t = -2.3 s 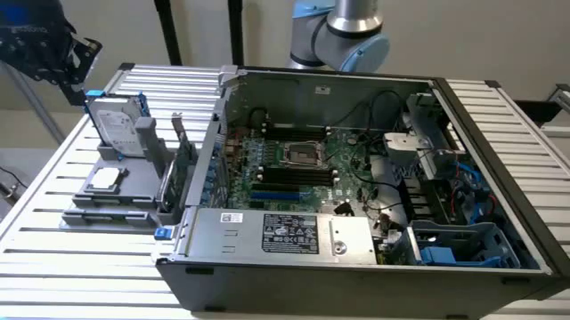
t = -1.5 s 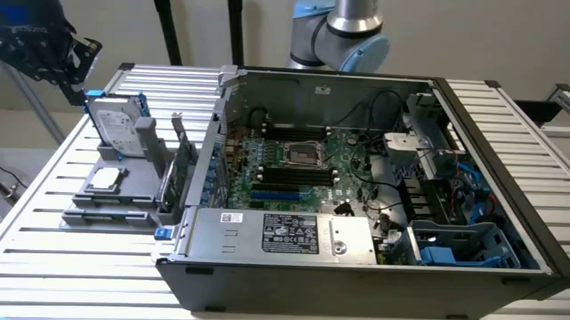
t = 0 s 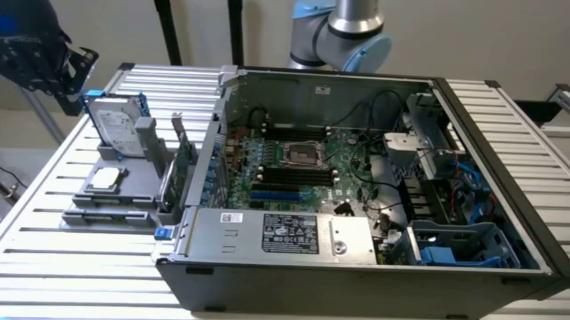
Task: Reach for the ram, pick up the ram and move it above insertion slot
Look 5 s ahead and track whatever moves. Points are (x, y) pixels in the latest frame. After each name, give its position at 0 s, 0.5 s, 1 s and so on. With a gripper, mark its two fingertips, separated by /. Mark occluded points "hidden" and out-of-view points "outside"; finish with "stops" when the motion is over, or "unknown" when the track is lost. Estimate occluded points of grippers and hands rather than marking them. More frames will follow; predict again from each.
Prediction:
gripper: (76, 113)/(76, 113) (76, 121)/(76, 121) (79, 129)/(79, 129) (82, 137)/(82, 137) (83, 141)/(82, 141) stops

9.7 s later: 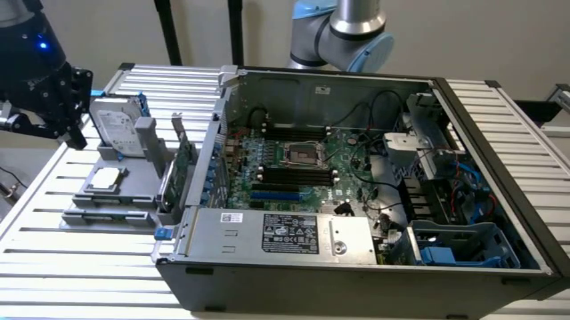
gripper: (80, 147)/(79, 147) (81, 148)/(81, 149) (83, 149)/(82, 149) (87, 146)/(81, 154) (92, 146)/(79, 162) (93, 151)/(80, 167) (94, 156)/(81, 173) (94, 162)/(82, 178) (95, 167)/(83, 184) (96, 172)/(85, 189) (97, 178)/(85, 194)

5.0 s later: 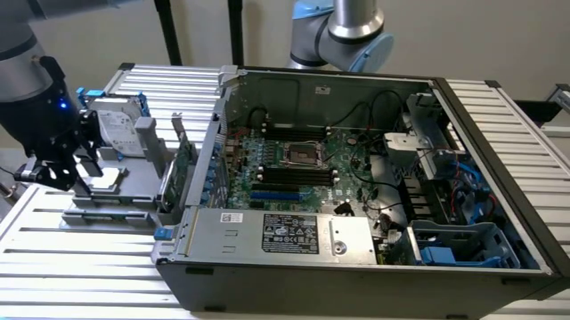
gripper: (97, 178)/(85, 194) (98, 184)/(87, 201) (99, 189)/(88, 206) (101, 193)/(90, 211) (102, 197)/(92, 214) (104, 200)/(95, 217) (106, 203)/(97, 220) (107, 206)/(99, 223) stops

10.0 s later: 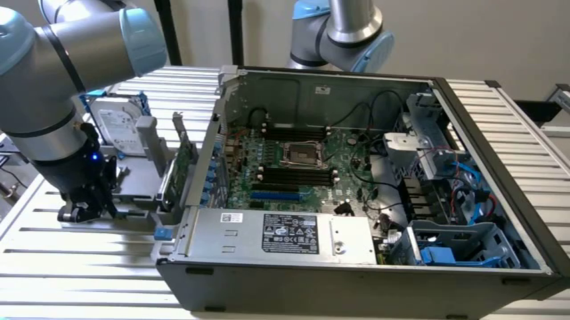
green RAM stick: (110, 215) (110, 215) (109, 215) (108, 214) (106, 211) (103, 206) (99, 200) (95, 193) (91, 183) (87, 174) (83, 164)
gripper: (110, 217)/(109, 218) (110, 217)/(109, 218) (110, 217)/(109, 218) (110, 215)/(109, 217) (108, 213)/(107, 215) (106, 209)/(105, 211) (102, 204)/(101, 206) (97, 196)/(96, 198) (92, 187)/(91, 189) (89, 177)/(88, 179) (86, 167)/(85, 169)

